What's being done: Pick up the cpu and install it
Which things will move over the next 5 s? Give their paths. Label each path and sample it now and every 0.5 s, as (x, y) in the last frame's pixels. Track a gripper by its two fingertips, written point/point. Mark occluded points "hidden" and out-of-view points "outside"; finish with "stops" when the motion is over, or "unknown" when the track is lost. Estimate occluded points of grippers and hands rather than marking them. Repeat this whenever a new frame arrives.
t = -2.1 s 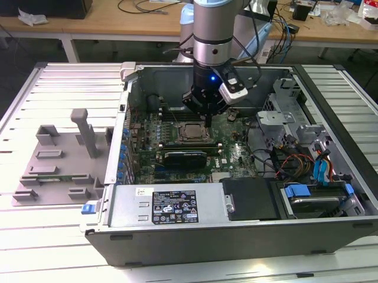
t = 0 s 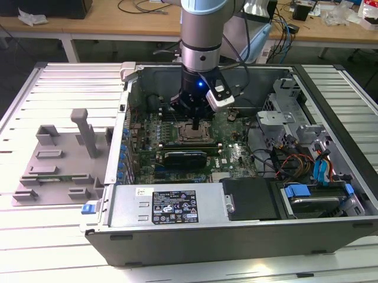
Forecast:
gripper: (195, 129)/(195, 129) (195, 127)/(195, 127) (194, 128)/(194, 128) (194, 127)/(194, 127) (194, 127)/(194, 127) (194, 127)/(194, 127) (194, 126)/(194, 126) (195, 123)/(194, 123) (195, 120)/(195, 120) (195, 120)/(195, 120) (191, 120)/(191, 120)

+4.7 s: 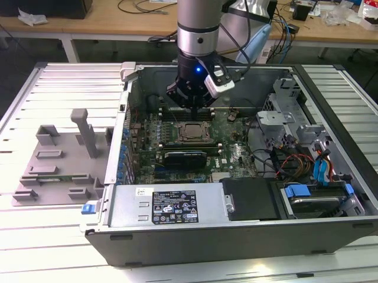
gripper: (194, 120)/(194, 120) (189, 120)/(189, 120) (185, 120)/(185, 120) (182, 120)/(182, 120) (176, 120)/(176, 120) (175, 119)/(174, 119) (175, 116)/(174, 116) (174, 116)/(173, 116) (172, 114)/(172, 114) (167, 112)/(166, 112) (166, 111)/(166, 111)

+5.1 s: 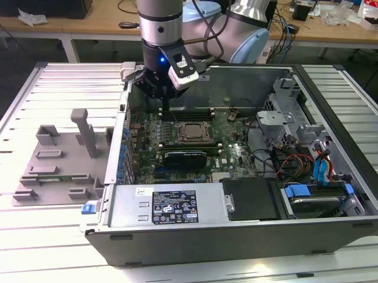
metal CPU socket lever: (172, 113) (172, 113) (172, 113) (172, 113) (175, 114) (179, 114) (183, 115) (187, 116) (190, 117) stops
gripper: (166, 110)/(166, 110) (166, 110)/(166, 110) (164, 107)/(164, 107) (163, 106)/(163, 106) (163, 108)/(163, 108) (163, 108)/(163, 108) (169, 108)/(169, 108) (180, 108)/(179, 108) (180, 108)/(180, 108) (181, 111)/(181, 111) (184, 112)/(184, 112)

